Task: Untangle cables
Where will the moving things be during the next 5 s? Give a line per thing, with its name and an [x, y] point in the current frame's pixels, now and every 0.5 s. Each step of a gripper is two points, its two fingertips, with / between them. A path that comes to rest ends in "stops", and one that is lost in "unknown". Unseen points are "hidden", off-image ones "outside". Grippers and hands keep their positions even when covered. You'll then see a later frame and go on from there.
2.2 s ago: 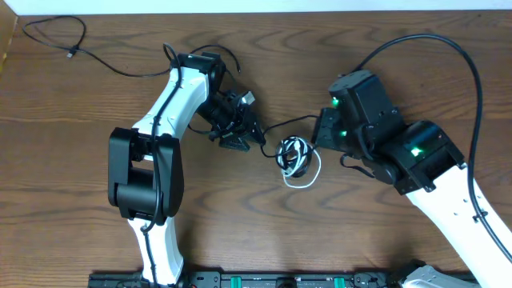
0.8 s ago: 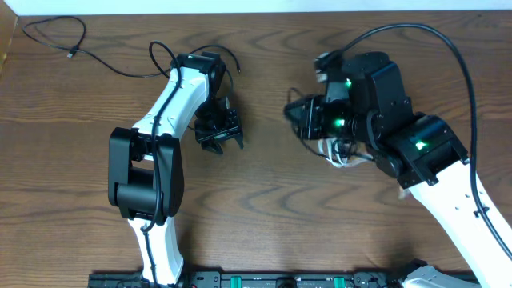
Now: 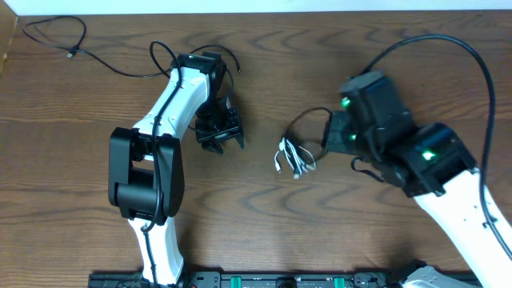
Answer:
black cable: [302, 142] [302, 136] [315, 152] [316, 158] [302, 159] [300, 162] [307, 161] [316, 158] [320, 149] [308, 146] [293, 145]
white cable: [294, 157] [299, 154] [310, 174] [322, 172] [313, 175] [311, 179] [315, 179] [320, 178] [323, 166] [315, 162] [300, 161]
robot's left gripper: [224, 152]/[243, 146] [222, 153]/[244, 146] [217, 155]/[250, 145] [216, 155]/[251, 144] [216, 155]/[250, 144] [216, 155]/[250, 144] [216, 155]/[250, 144] [217, 151]/[251, 140] [243, 145]/[272, 132] [275, 131]/[287, 130] [277, 108]/[288, 119]
robot's right gripper: [336, 126]/[336, 126] [309, 111]/[309, 111] [339, 122]/[339, 122] [316, 123]/[316, 123] [306, 139]/[306, 139] [302, 142]/[302, 142] [284, 126]/[284, 126] [304, 125]/[304, 125] [322, 117]/[322, 117] [313, 108]/[313, 108] [293, 110]/[293, 110]

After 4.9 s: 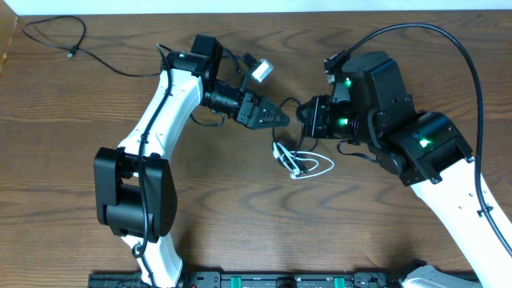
black cable: [293, 145] [295, 145] [294, 145] [292, 141] [289, 140] [308, 136] [325, 146] [325, 150] [324, 149] [332, 145] [346, 142]
white cable: [299, 162] [301, 160] [298, 160] [297, 159] [295, 155] [302, 142] [318, 146] [318, 148] [320, 145] [327, 148] [338, 158]
robot's left gripper: [277, 112]/[288, 121] [279, 108]/[285, 115] [281, 113]/[283, 115] [284, 115]/[285, 115] [287, 107]/[287, 107] [291, 89]/[291, 89] [264, 103]/[283, 95] [228, 118]/[262, 108] stops
robot's right gripper: [298, 110]/[298, 110] [299, 108]/[299, 108] [299, 108]/[299, 108] [303, 109]/[303, 109] [324, 124]/[359, 131] [317, 133]/[356, 137] [333, 120]/[379, 129] [307, 138]/[334, 137] [321, 144]/[321, 144] [355, 73]/[355, 73] [389, 70]/[389, 70]

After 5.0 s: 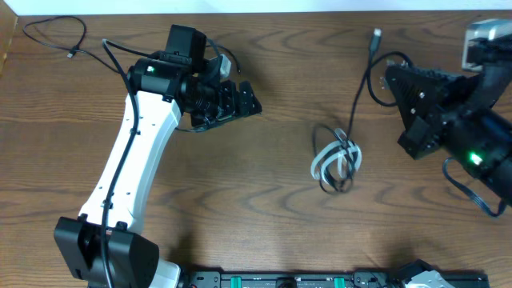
black cable: [346, 142] [339, 114] [328, 97] [353, 157] [354, 158] [356, 160] [342, 154] [325, 146] [307, 142] [289, 138] [299, 141]
white cable: [338, 158] [336, 123] [326, 108] [360, 180] [361, 179] [361, 179] [340, 171] [314, 162] [295, 153] [276, 145] [269, 142]
robot's left gripper: [228, 120]/[262, 110] [274, 134]/[305, 138] [274, 114]/[308, 119] [267, 113]/[303, 116] [297, 124]/[326, 124] [291, 122]/[322, 121] [304, 135]/[336, 137] [300, 144]/[305, 144] [265, 145]/[266, 145] [234, 134]/[235, 134] [260, 134]/[261, 134]
robot's right gripper: [389, 70]/[389, 70] [352, 40]/[352, 40] [365, 48]/[365, 48] [388, 64]/[388, 64] [385, 65]/[385, 65] [385, 62]/[385, 62] [386, 58]/[386, 58] [384, 60]/[384, 60] [410, 68]/[410, 68] [493, 93]/[493, 93] [454, 88]/[473, 99]

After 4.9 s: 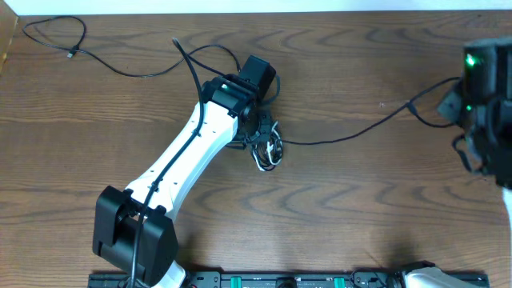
black cable: [298, 140] [305, 145] [308, 149] [314, 156] [312, 156] [306, 154] [300, 152] [297, 130] [301, 126] [310, 162] [304, 182]
white cable: [266, 147] [279, 128] [287, 130] [296, 154] [291, 152] [289, 153] [287, 154] [298, 137] [306, 124] [309, 166] [305, 180]
robot's left gripper: [255, 136]/[256, 136] [271, 115]/[272, 115] [280, 101]/[282, 101] [295, 99]/[297, 99] [298, 98]/[299, 98] [307, 101]/[308, 101] [308, 100]/[309, 100] [244, 115]/[248, 113] [225, 119]/[250, 112] [230, 121]/[255, 116] [230, 122]/[256, 116]
robot's right gripper: [471, 92]/[481, 98] [387, 85]/[439, 103] [353, 92]/[400, 100] [313, 114]/[348, 117] [286, 134]/[312, 130] [277, 127]/[295, 121] [282, 114]/[282, 114] [300, 107]/[300, 107] [330, 103]/[330, 103] [324, 141]/[324, 141] [307, 165]/[307, 165]

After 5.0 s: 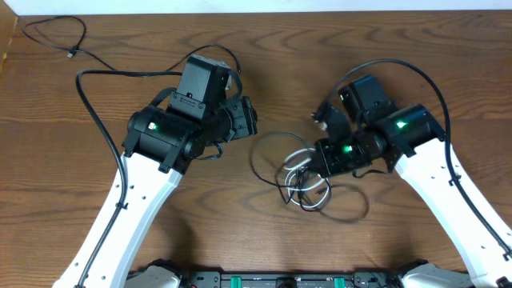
black cable: [304, 182] [301, 177] [298, 172] [295, 166] [291, 150] [290, 158] [289, 165] [299, 174] [307, 164] [309, 162] [306, 158]
white cable: [305, 180] [302, 176] [300, 172] [299, 169] [297, 163] [292, 168] [287, 172] [288, 175] [296, 166] stops
robot's left gripper: [230, 122]/[256, 116] [250, 125]/[275, 127] [255, 131]/[278, 128] [219, 128]/[244, 123] [232, 121]/[256, 120] [232, 120]/[256, 122] [238, 118]/[254, 119] [243, 118]/[249, 119] [240, 119]/[252, 120] stops
robot's right gripper: [307, 165]/[307, 165] [309, 154]/[309, 154] [303, 143]/[303, 143] [302, 136]/[302, 136] [298, 125]/[298, 125] [291, 123]/[291, 123] [289, 125]/[289, 125] [295, 121]/[295, 121] [306, 132]/[328, 134] [294, 149]/[312, 151] [304, 140]/[304, 140]

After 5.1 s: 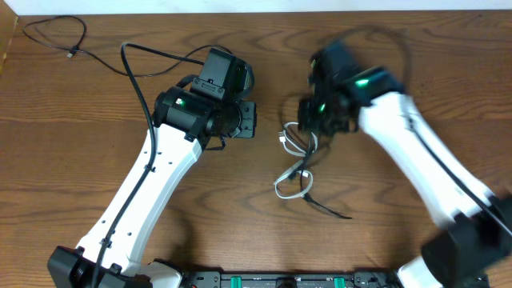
black cable: [306, 157] [334, 87] [323, 101] [402, 143] [394, 144] [342, 129] [331, 131] [320, 132] stops
white cable: [295, 162] [331, 88] [288, 122] [387, 156] [392, 155] [338, 142] [329, 141] [321, 140] [318, 140] stops
robot's left gripper: [239, 120]/[251, 122] [239, 120]/[251, 121] [231, 124]/[233, 124] [173, 120]/[175, 119] [205, 124]/[217, 120] [235, 129]/[252, 124] [258, 140]/[274, 136] [279, 136]/[297, 131] [277, 136]/[293, 126] [287, 141]/[302, 130] [286, 141]/[300, 128]
robot's right gripper: [302, 119]/[302, 119] [403, 44]/[403, 44] [390, 56]/[390, 56] [498, 77]/[498, 77] [416, 55]/[416, 55] [346, 53]/[346, 53] [329, 47]/[329, 47] [325, 52]/[325, 52] [320, 55]/[320, 55] [320, 56]/[320, 56] [319, 50]/[319, 50]

